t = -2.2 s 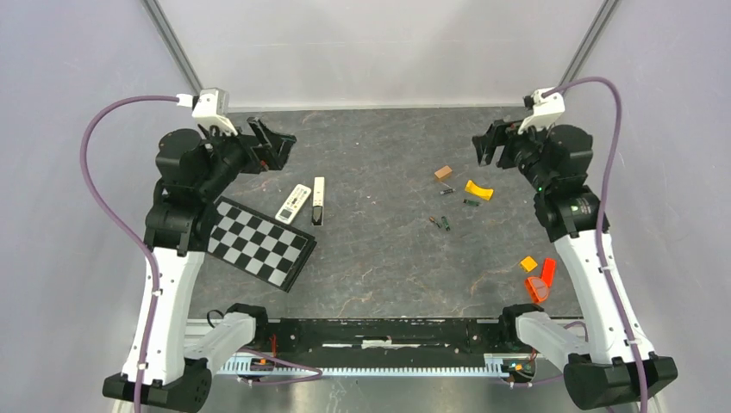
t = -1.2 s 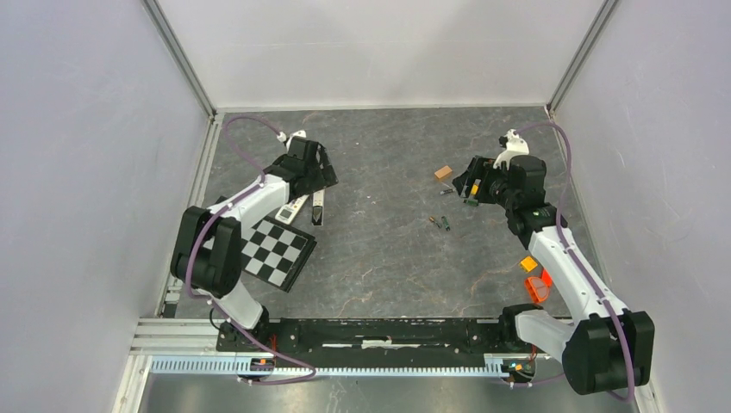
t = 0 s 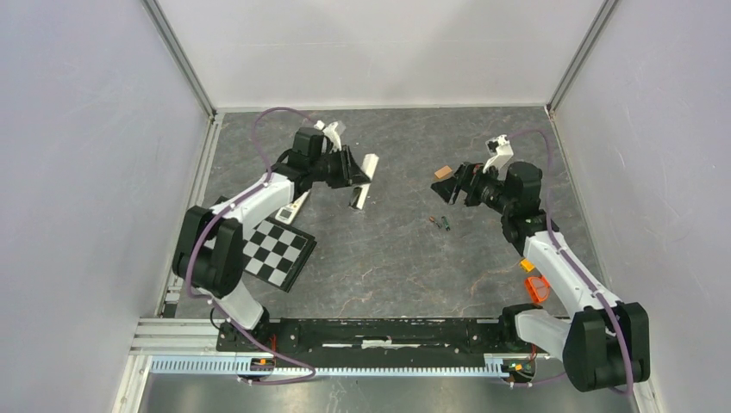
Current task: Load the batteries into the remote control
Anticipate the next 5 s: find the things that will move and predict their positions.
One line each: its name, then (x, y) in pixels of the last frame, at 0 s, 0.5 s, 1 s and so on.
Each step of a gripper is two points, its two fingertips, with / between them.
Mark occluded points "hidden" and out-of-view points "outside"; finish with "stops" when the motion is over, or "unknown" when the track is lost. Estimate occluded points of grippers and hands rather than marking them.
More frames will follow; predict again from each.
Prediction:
slim white remote control: (363, 181) (396, 166) (393, 167) (396, 173) (404, 179) (405, 182) (407, 181) (417, 192) (417, 204) (410, 210) (410, 210)
white battery cover: (367, 181) (397, 166) (394, 167) (397, 173) (405, 179) (405, 182) (407, 181) (417, 192) (417, 204) (410, 210) (410, 210)
robot's left gripper: (364, 182)/(369, 180) (399, 164)/(398, 163) (397, 166)/(394, 164) (401, 173)/(400, 172) (380, 165)/(395, 176) (388, 197)/(399, 207) (391, 199)/(397, 204) (400, 207)/(403, 212) (392, 220)/(394, 227) (387, 220)/(387, 228) (388, 221)/(388, 229)
robot's right gripper: (432, 185)/(454, 182) (398, 173)/(408, 165) (401, 151)/(410, 146) (403, 141)/(405, 141) (418, 149)/(421, 154) (420, 163)/(422, 170) (417, 156)/(427, 176) (423, 189)/(439, 166) (420, 216)/(424, 191) (422, 217)/(422, 191) (424, 224)/(416, 200)

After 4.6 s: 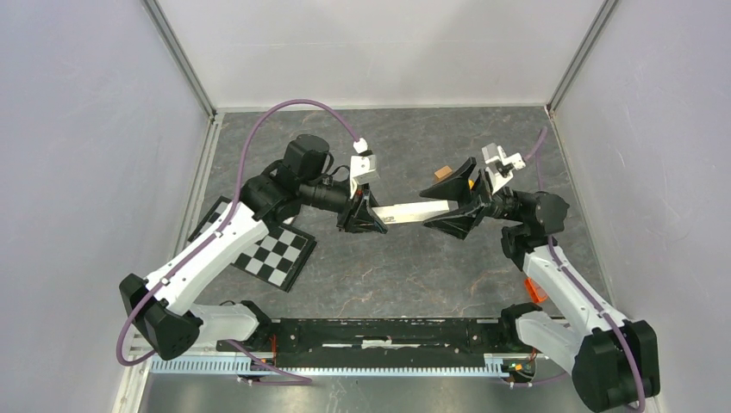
slim white remote control: (411, 211) (410, 210) (409, 208) (409, 208) (407, 190) (411, 179) (417, 181) (417, 182) (417, 183) (415, 183) (407, 181)
white battery cover: (411, 211) (410, 210) (409, 208) (409, 208) (407, 190) (411, 179) (417, 181) (417, 182) (417, 183) (415, 183) (407, 181)
robot's left gripper: (387, 221)/(387, 229) (387, 219)/(387, 228) (387, 218)/(387, 227) (388, 219)/(389, 227) (380, 179)/(391, 212) (372, 152)/(386, 176) (389, 164)/(390, 184) (396, 173)/(396, 185) (401, 175)/(400, 187) (408, 180)/(407, 191) (401, 175)/(400, 185)
robot's right gripper: (423, 220)/(420, 193) (423, 222)/(416, 199) (420, 217)/(416, 197) (420, 209)/(418, 201) (418, 176)/(417, 173) (426, 179)/(424, 183) (430, 177)/(426, 183) (430, 179)/(426, 185) (430, 180)/(426, 185) (429, 180)/(425, 186) (424, 178)/(418, 192)

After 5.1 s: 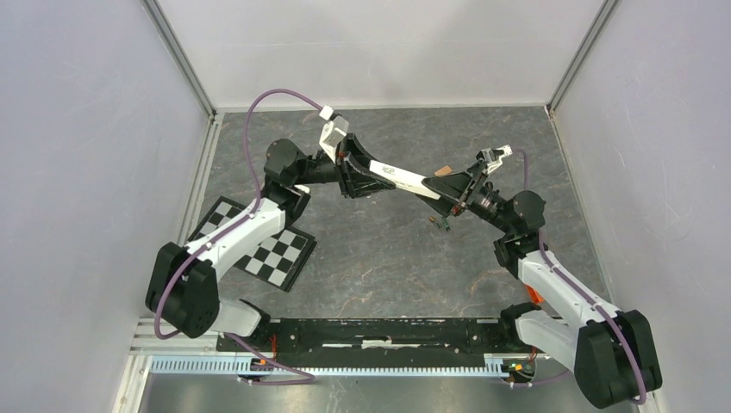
slim white remote control: (404, 180) (401, 184) (398, 189) (395, 190) (385, 181) (380, 178) (380, 179) (379, 182) (374, 184) (367, 183) (348, 179)
white battery cover: (404, 180) (401, 184) (398, 188) (395, 189) (386, 179) (382, 177) (382, 178) (380, 181) (377, 181) (384, 183) (394, 195)
robot's left gripper: (396, 174)/(396, 184) (393, 178)/(392, 188) (386, 182)/(385, 192) (383, 183)/(382, 193) (378, 175)/(378, 184) (370, 171)/(371, 180) (371, 171)/(372, 181) (371, 174)/(372, 184) (370, 178)/(371, 187) (367, 175)/(371, 182) (345, 174)/(351, 180)
robot's right gripper: (422, 181)/(416, 192) (410, 184)/(407, 187) (408, 187)/(406, 189) (406, 187)/(404, 189) (414, 187)/(413, 189) (419, 186)/(419, 191) (412, 187)/(412, 192) (407, 186)/(408, 187) (408, 187)/(408, 187) (412, 190)/(412, 190) (419, 194)/(419, 194)

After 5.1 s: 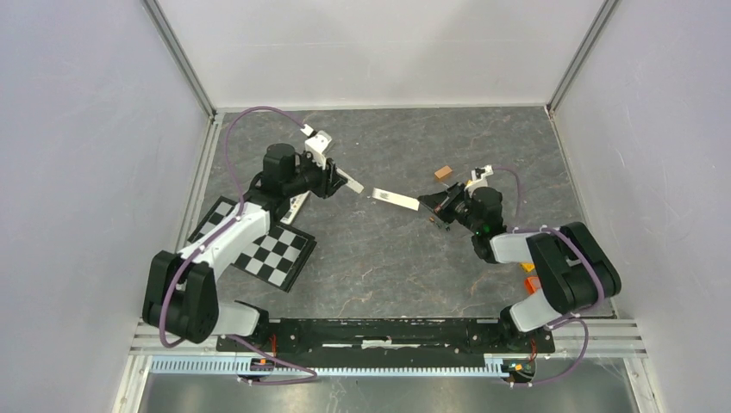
slim white remote control: (342, 178) (344, 172) (356, 189) (360, 199) (364, 181) (369, 156) (368, 153) (367, 159) (369, 164) stops
robot's left gripper: (340, 173)/(347, 179) (340, 166)/(347, 173) (357, 178)/(359, 187) (358, 197)/(356, 209) (358, 177)/(358, 204) (350, 134)/(365, 146) (365, 139)/(370, 139) (364, 143)/(368, 143) (363, 150)/(367, 152) (378, 152)/(380, 156) (376, 154)/(378, 160)
robot's right gripper: (419, 197)/(419, 197) (411, 188)/(424, 194) (390, 211)/(398, 183) (369, 225)/(369, 197) (367, 214)/(368, 204) (368, 174)/(375, 166) (369, 176)/(378, 169) (362, 194)/(388, 170) (424, 197)/(436, 193) (441, 214)/(447, 212) (426, 215)/(437, 210)

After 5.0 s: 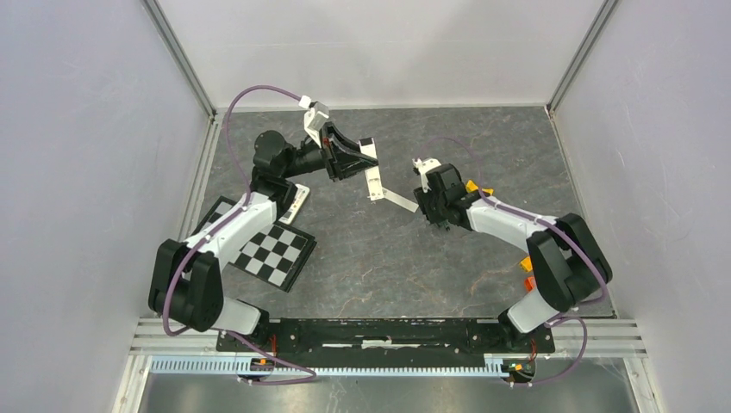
copper-tipped black battery: (435, 221) (435, 221) (435, 221) (435, 221) hidden (381, 184) (376, 183) stops
robot's left gripper: (376, 154)/(378, 160) (373, 157)/(374, 162) (372, 154)/(374, 160) (362, 155)/(366, 157) (363, 163)/(366, 162) (365, 160)/(367, 158) (369, 163)/(370, 160) (370, 160)/(371, 158) (369, 160)/(370, 157) (366, 157)/(367, 155) (364, 154)/(365, 152)
robot's right gripper: (426, 215)/(437, 210) (428, 218)/(437, 214) (433, 220)/(437, 218) (434, 220)/(435, 220) (408, 182)/(408, 182) (377, 180)/(378, 180) (375, 177)/(375, 177) (375, 178)/(375, 178) (373, 186)/(380, 180) (375, 173)/(399, 163) (381, 178)/(393, 189)

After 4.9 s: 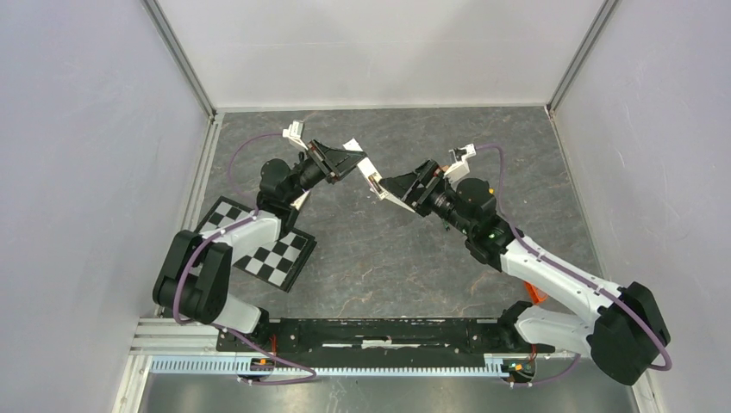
slim white remote control: (365, 169) (366, 168) (366, 167) (361, 170) (355, 174) (352, 180) (353, 185) (354, 187) (360, 196) (366, 203) (369, 202)
copper-tipped black battery: (375, 183) (376, 183) (375, 182) (369, 184) (362, 188) (357, 195) (358, 200) (359, 203) (364, 211) (370, 215) (373, 213)
dark green battery: (445, 224) hidden hidden hidden (445, 224) (445, 224) (445, 224) (445, 224) hidden hidden (389, 216)
robot's left gripper: (364, 155)/(365, 153) (364, 155)/(365, 153) (365, 153)/(366, 151) (363, 148)/(363, 146) (358, 152)/(359, 150) (349, 166)/(351, 164) (352, 170)/(354, 170) (353, 169)/(355, 169) (356, 177)/(358, 176) (366, 194)/(369, 191) (368, 190)/(370, 187)
robot's right gripper: (381, 181)/(395, 191) (367, 178)/(377, 194) (361, 171)/(368, 183) (361, 170)/(365, 178) (389, 171)/(397, 179) (442, 201)/(459, 203) (448, 217)/(458, 216) (445, 221)/(451, 220) (448, 220)/(448, 220) (410, 206)/(410, 206) (387, 212)/(387, 212)

